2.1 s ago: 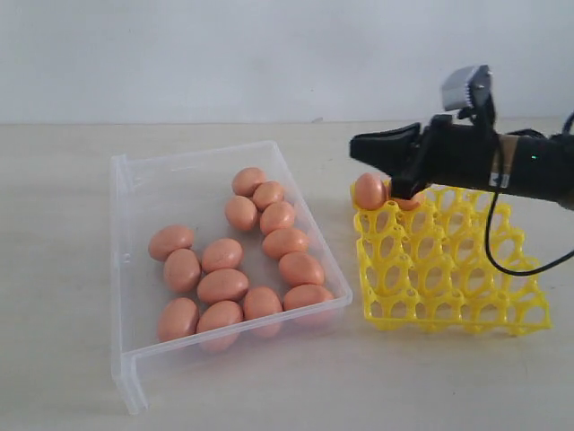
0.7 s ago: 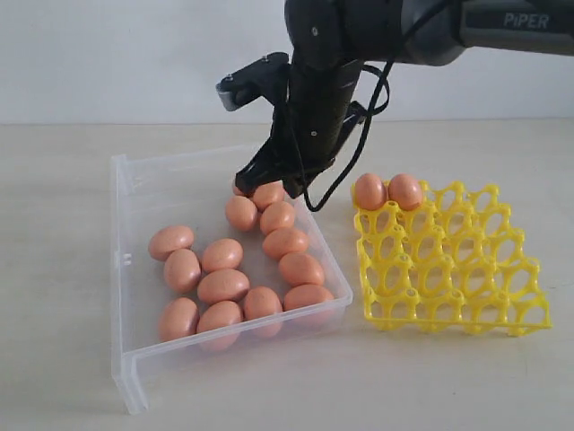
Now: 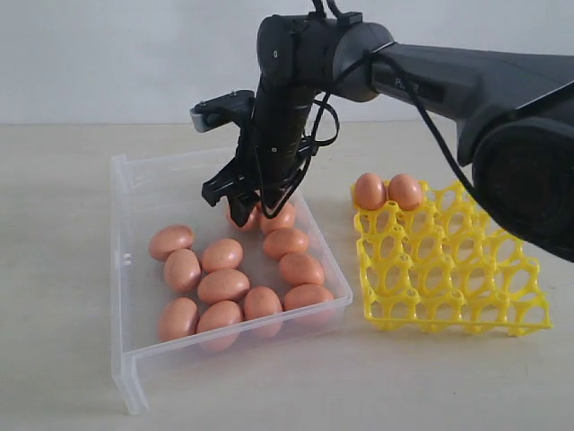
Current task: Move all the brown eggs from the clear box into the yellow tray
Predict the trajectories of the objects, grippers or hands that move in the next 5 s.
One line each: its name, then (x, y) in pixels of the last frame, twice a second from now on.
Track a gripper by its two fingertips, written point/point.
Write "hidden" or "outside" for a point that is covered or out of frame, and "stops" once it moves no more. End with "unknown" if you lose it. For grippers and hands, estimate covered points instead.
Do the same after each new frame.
clear plastic box: (224, 265) (224, 265) (224, 265) (224, 265) (224, 265) (223, 263) (219, 256) stops
brown egg: (241, 213) (243, 214) (246, 217) (239, 212) (229, 204) hidden hidden hidden hidden hidden (180, 118)
brown egg: (170, 242) (170, 242) (170, 242) (170, 242) (170, 242) (171, 241) (173, 235) (171, 220) (156, 218) (180, 219) (209, 221)
brown egg: (182, 269) (182, 269) (182, 269) (182, 269) (182, 269) (182, 268) (181, 263) (177, 260) (181, 258) stops
brown egg: (222, 256) (222, 256) (222, 256) (222, 256) (222, 256) (221, 255) (221, 249) (215, 245) (220, 245) stops
brown egg: hidden (249, 182) hidden hidden hidden (240, 179) hidden (259, 167) hidden hidden (257, 167)
robot's right gripper: (237, 218)/(265, 202) (222, 209)/(250, 193) (227, 224)/(253, 207) (222, 218)/(245, 205) (184, 188)/(206, 175) (132, 147)/(156, 131) (155, 151)/(179, 135) (224, 168)/(235, 142) (196, 168)/(217, 147) (203, 137)/(219, 112) (126, 120)/(164, 98)

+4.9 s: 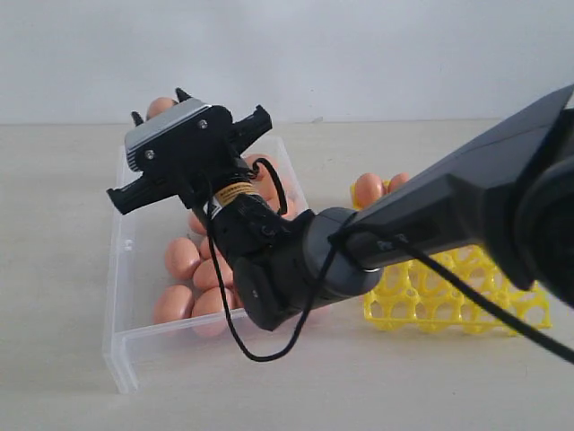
brown egg: (162, 114) (261, 132) (411, 148) (459, 179) (458, 181) (452, 185) (446, 188) (442, 190) stops
brown egg: (206, 220) (220, 220) (247, 207) stops
robot's right gripper: (142, 117)/(179, 97) (228, 140)/(256, 123) (382, 147)/(408, 137) (434, 169)/(459, 169) (435, 171)/(460, 172) (430, 177)/(455, 175) (424, 181)/(449, 177) (422, 181)/(448, 178) (417, 181)/(451, 176) (419, 165)/(454, 160) (435, 156)/(438, 155)

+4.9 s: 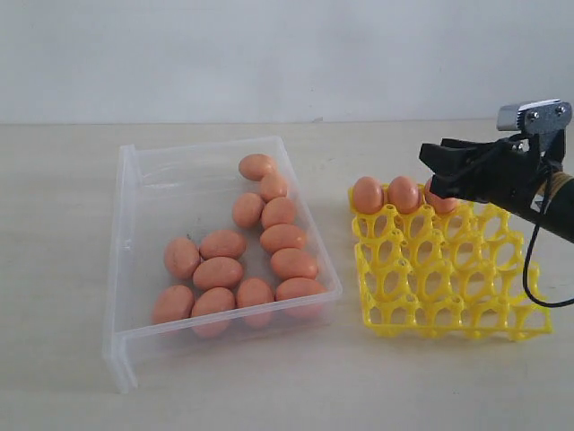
brown egg: (283, 238) (283, 238) (283, 238) (283, 238) (283, 238) (283, 238) (283, 238) (283, 238) (283, 238) (283, 238) (273, 244)
robot's right gripper: (424, 150)/(440, 147) (452, 185)/(452, 185) (438, 193)/(439, 193) (408, 197)/(408, 197) (341, 130)/(344, 128) (232, 204)/(259, 198) (292, 127)/(292, 126) (381, 126)/(381, 126) (241, 149)/(259, 146) (217, 186)/(248, 187) (224, 201)/(265, 203)

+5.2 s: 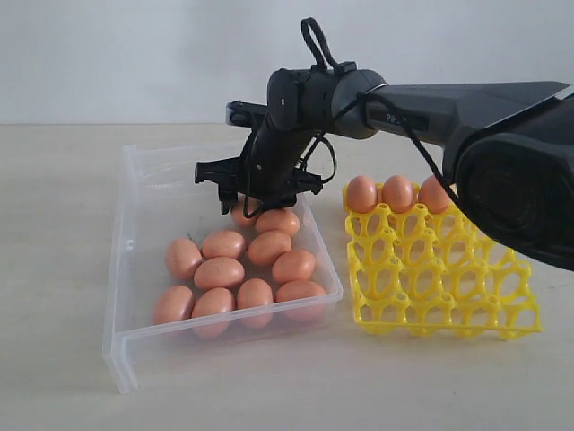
yellow egg tray: (437, 262) (437, 262) (437, 262) (437, 262) (437, 262) (437, 262) (437, 262) (437, 262) (437, 262) (435, 267) (431, 277)
brown egg: (436, 192) hidden hidden (436, 192) hidden (436, 192) (436, 192) (436, 192) (436, 192) (431, 195) (420, 201)
brown egg: (246, 209) hidden hidden (227, 140) (371, 127) (521, 161) (491, 184) (487, 186) (478, 188) (472, 190) (462, 194)
robot's right gripper: (225, 207)/(264, 210) (228, 207)/(256, 203) (206, 158)/(233, 149) (196, 140)/(224, 134) (353, 122)/(384, 118) (493, 146)/(522, 138) (471, 175)/(495, 171) (456, 172)/(480, 170) (457, 181)/(482, 178) (450, 185)/(475, 180) (441, 192)/(463, 186)

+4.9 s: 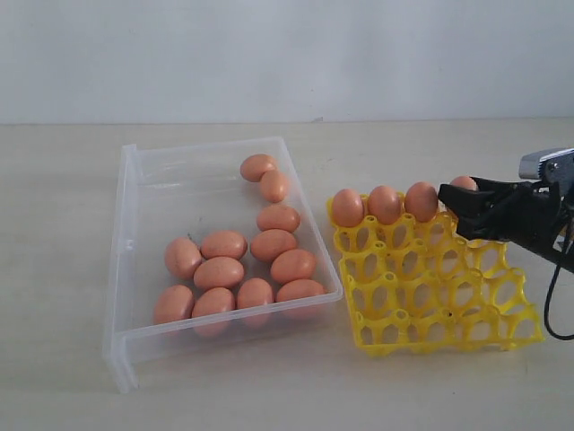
brown egg: (462, 194) (460, 195) (454, 200) (450, 203) (451, 205) (454, 207) (459, 208) (461, 208) hidden hidden (462, 208)
robot's right gripper: (441, 192)/(464, 185) (438, 194)/(461, 187) (436, 196)/(462, 188) (436, 194)/(463, 184) (446, 167)/(455, 164) (463, 207)/(463, 207) (452, 227)/(452, 227) (428, 147)/(428, 147) (303, 230)/(322, 219) (324, 113)/(324, 113) (244, 199)/(262, 191)

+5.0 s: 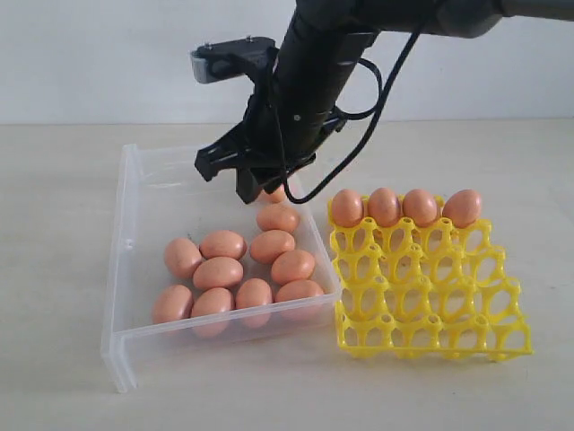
clear plastic box: (217, 254) (217, 254) (217, 254) (217, 254) (226, 259) (240, 265) stops
brown egg: (273, 245) (273, 245) (273, 247) (274, 248) (291, 248) (305, 253) (283, 247) (189, 230) (201, 215) hidden hidden
brown egg: (182, 258) (182, 258) (183, 258) (184, 258) (196, 260) (219, 266) (219, 266) (206, 264) (209, 255) (174, 221) (180, 234)
brown egg: (222, 245) (222, 245) (223, 246) (223, 246) (233, 247) (273, 232) (257, 224) hidden hidden hidden hidden
robot's right gripper: (244, 199)/(262, 191) (255, 239)/(271, 214) (266, 245)/(264, 215) (265, 264)/(262, 235) (278, 266)/(278, 236) (298, 274)/(304, 231) (270, 262)/(279, 234) (169, 230)/(190, 209) (211, 229)/(228, 203) (240, 184)/(259, 156) (187, 116)/(223, 103)

